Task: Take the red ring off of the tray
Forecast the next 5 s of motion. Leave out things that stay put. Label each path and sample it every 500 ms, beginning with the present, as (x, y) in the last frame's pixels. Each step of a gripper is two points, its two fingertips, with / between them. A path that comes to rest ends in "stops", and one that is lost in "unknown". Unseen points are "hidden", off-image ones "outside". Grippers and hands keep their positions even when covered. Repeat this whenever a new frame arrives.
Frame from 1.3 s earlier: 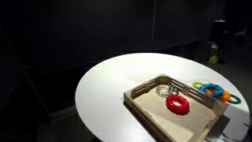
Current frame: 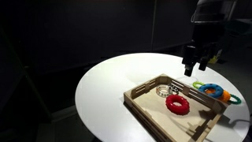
red ring: (178, 105) (178, 104) (177, 104) (178, 104) (178, 104) (178, 104) (177, 104) (176, 104) (176, 103) (178, 91) (181, 80)
gripper: (202, 70)/(188, 75) (196, 84)/(184, 92) (188, 90)/(178, 98) (187, 93)/(177, 101) (188, 93)/(178, 101) (188, 93)/(178, 102) (188, 93)/(178, 102) (186, 99)/(179, 105) (180, 99)/(177, 102) (179, 90)/(175, 93) (188, 78)/(184, 80)

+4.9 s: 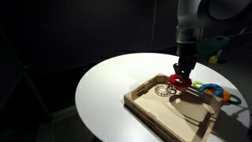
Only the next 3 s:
red ring: (180, 81) (190, 75) (199, 77) (202, 81) (203, 85) stops
gripper: (186, 79)/(182, 81) (199, 74)/(194, 75) (209, 75)/(203, 76) (215, 83)/(209, 85) (219, 82)/(206, 85) (218, 76)/(201, 81) (209, 68)/(194, 73)

